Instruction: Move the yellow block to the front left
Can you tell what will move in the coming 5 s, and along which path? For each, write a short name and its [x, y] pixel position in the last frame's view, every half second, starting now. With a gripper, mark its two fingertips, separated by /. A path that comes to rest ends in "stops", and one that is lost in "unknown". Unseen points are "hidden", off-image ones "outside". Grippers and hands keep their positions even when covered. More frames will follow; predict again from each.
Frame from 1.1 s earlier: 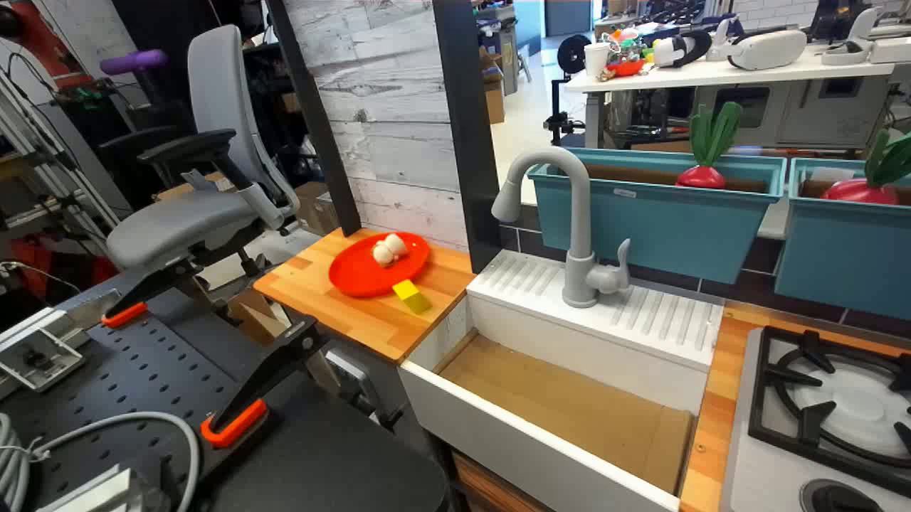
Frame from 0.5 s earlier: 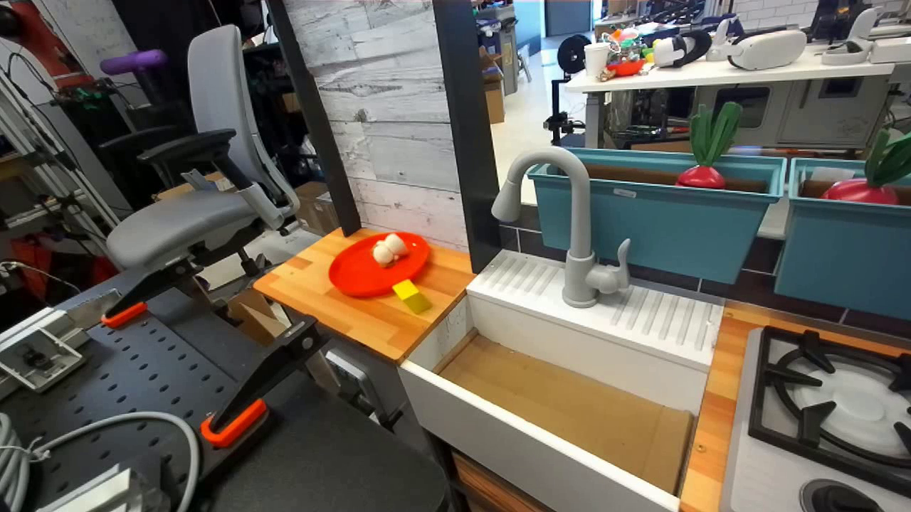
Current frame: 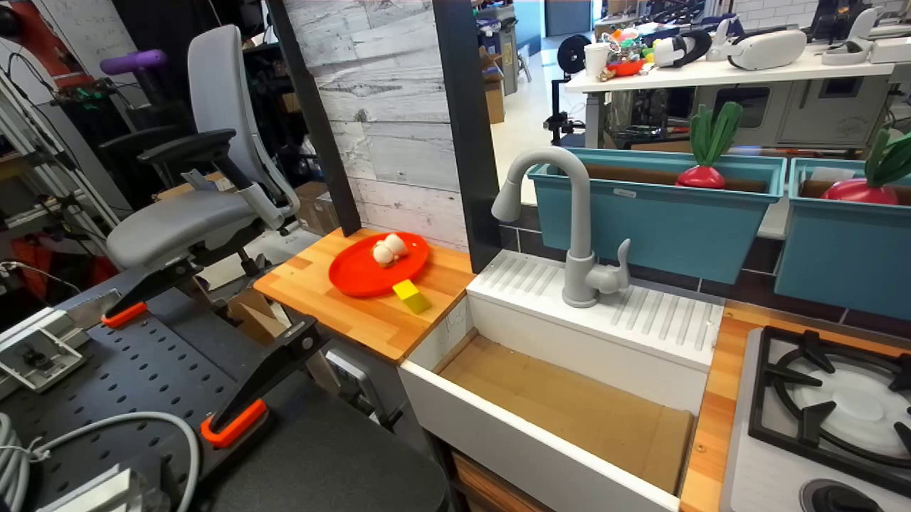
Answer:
gripper: outside outside [258, 19]/[207, 40] [356, 190]/[309, 168] [392, 278]/[354, 241] [414, 309]/[381, 273] [418, 310]/[386, 279] [425, 312]/[395, 283] [428, 312]/[397, 282] [427, 313]/[402, 288] [424, 311]/[409, 297]

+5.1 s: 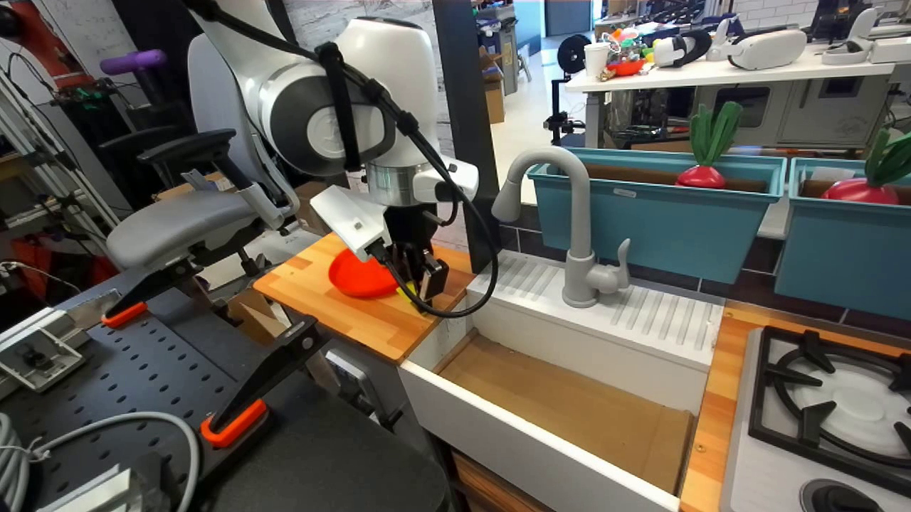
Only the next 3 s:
yellow block: [414, 294] [378, 258] [328, 242] [304, 256] [309, 277] [321, 292] [330, 289]
gripper: [423, 310]/[408, 295] [390, 270]/[374, 258] [339, 246]/[321, 238] [311, 261]/[293, 255] [323, 285]/[304, 279] [331, 301]/[313, 294] [342, 294]/[324, 287]

